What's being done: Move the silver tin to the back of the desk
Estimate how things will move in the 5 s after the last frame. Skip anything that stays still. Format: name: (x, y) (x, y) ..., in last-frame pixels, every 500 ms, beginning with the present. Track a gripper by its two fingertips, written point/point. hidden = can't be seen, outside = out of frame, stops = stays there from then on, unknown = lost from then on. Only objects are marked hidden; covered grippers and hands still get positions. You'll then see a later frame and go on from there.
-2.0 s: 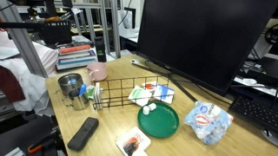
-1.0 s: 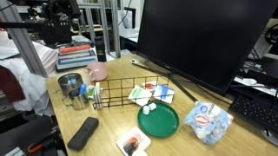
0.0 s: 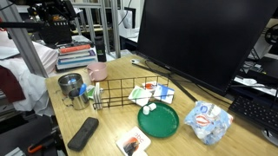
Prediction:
gripper: (74, 30)/(57, 31) (71, 49)/(52, 50) (71, 47)/(52, 48) (71, 48)/(52, 48) (78, 54)/(61, 54) (82, 65)/(65, 64) (79, 70)/(61, 70) (82, 73)/(65, 74) (88, 76)/(71, 77) (89, 79)/(75, 80) (87, 82)/(80, 82)

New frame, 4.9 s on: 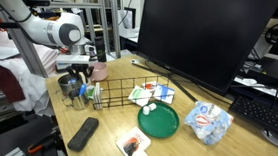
silver tin: (71, 85) (71, 83) (66, 83) (64, 71) (88, 66) (96, 65) (102, 64) (108, 64) (115, 72) (116, 76) (116, 79)
gripper: (87, 82)/(80, 82) (84, 82)/(83, 82) (79, 82)/(78, 82) (76, 69)/(75, 69) (99, 63)/(98, 64) (110, 60)/(108, 60) (109, 61)/(108, 61) (118, 62)/(116, 63) (124, 74)/(123, 74) (125, 75)/(124, 75) (128, 75)/(122, 75)

